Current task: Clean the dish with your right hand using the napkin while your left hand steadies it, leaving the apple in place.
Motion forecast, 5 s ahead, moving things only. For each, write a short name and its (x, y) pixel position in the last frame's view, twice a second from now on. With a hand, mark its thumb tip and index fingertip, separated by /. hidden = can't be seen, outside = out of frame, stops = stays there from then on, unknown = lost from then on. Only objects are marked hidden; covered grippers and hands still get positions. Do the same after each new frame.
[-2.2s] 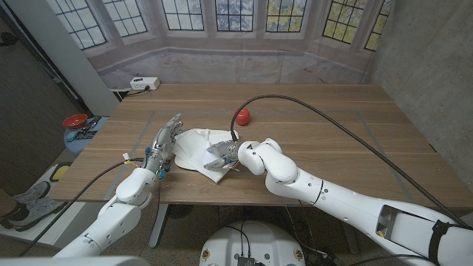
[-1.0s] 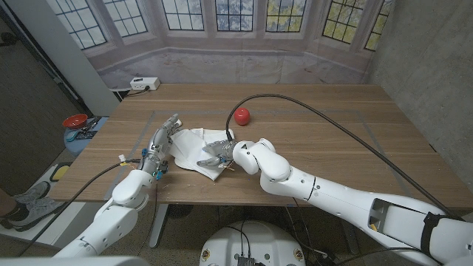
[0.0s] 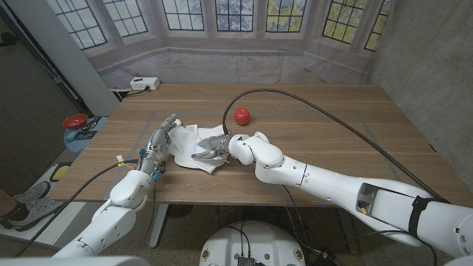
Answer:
white napkin: (198, 147) (198, 144) (199, 143) (200, 146) (197, 153) (194, 157) (194, 157) (194, 154) (195, 151) (197, 149) (199, 146)
right robot hand: (191, 156)/(197, 143) (191, 152)/(197, 141) (192, 151)/(198, 140) (194, 155)/(200, 143) (191, 162)/(197, 150) (189, 165)/(197, 153) (189, 163)/(196, 152) (188, 160)/(194, 149) (190, 156)/(196, 147) (191, 153)/(198, 145) (194, 150)/(201, 143)

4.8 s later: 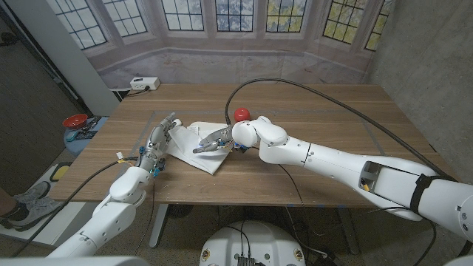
white napkin: (198, 147) (201, 145) (204, 145) (205, 145) (207, 141) (209, 137) (213, 134) (217, 132) (218, 134) (216, 137) (212, 143)
white dish: (203, 140) (205, 139) (207, 138) (208, 137) (209, 137) (211, 136) (216, 135) (220, 133) (220, 133) (218, 135) (216, 138)
red apple: (242, 116) (242, 116) (242, 116) (242, 116) (242, 116) (243, 116) (247, 114) (251, 112) stops
right robot hand: (193, 151)/(200, 144) (197, 149)/(203, 142) (199, 146)/(206, 140) (198, 145)/(205, 139) (200, 142)/(207, 136) (203, 138)/(210, 133) (207, 134)/(214, 129) (211, 132)/(219, 127) (212, 134)/(220, 129) (208, 140)/(216, 134) (205, 145)/(213, 139)

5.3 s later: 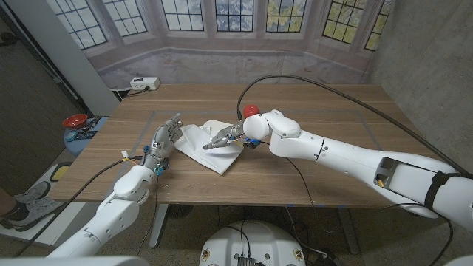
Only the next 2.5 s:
right robot hand: (203, 148)/(211, 141) (200, 151)/(209, 143) (199, 150)/(208, 142) (199, 146)/(208, 139) (199, 142)/(207, 135) (198, 137)/(207, 132)

